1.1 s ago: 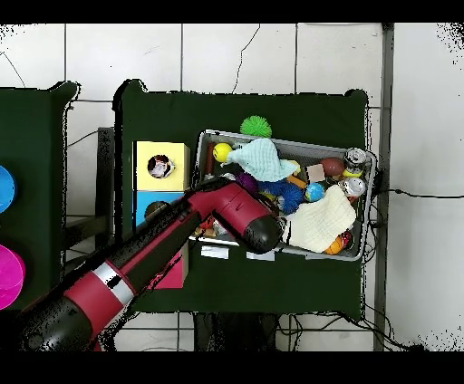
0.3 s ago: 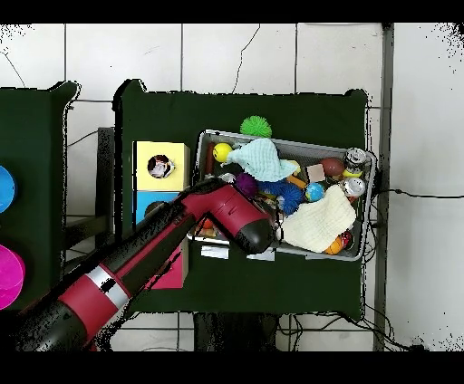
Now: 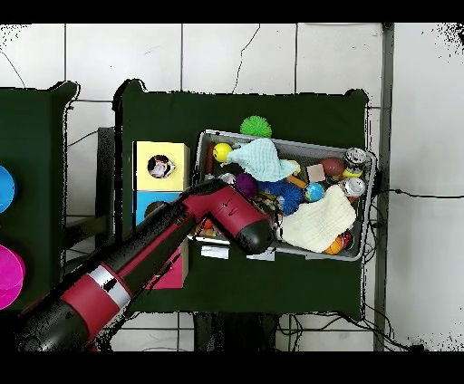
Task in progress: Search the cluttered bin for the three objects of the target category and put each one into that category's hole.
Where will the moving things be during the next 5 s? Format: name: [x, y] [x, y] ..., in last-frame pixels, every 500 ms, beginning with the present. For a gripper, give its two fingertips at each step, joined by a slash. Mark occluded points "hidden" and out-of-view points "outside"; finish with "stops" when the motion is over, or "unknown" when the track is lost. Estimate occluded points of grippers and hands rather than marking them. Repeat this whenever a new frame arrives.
multicolored patterned cloth: [264, 206] [262, 204] [261, 195] [255, 184] [247, 178] [236, 175] [217, 172] [199, 167] [193, 168] [185, 174] [179, 180]
gripper: [269, 207]/[269, 207] [264, 203]/[264, 203] [264, 191]/[264, 191] [266, 186]/[266, 186] [257, 182]/[257, 182] [246, 182]/[246, 182] [222, 180]/[222, 180] [203, 173]/[203, 173] [195, 174]/[195, 174] [188, 184]/[188, 184] [191, 192]/[191, 192]

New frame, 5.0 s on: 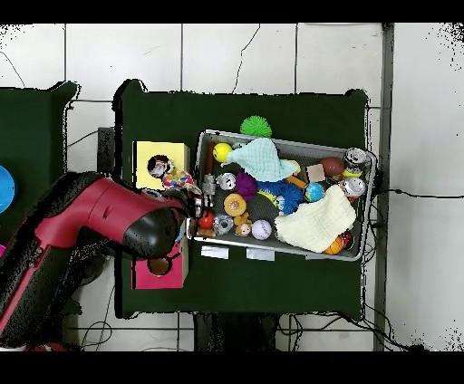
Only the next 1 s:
multicolored patterned cloth: [178, 180] [188, 187] [195, 180]
gripper: [190, 192]/[190, 192] [196, 195]/[196, 195] [202, 186]/[202, 186]

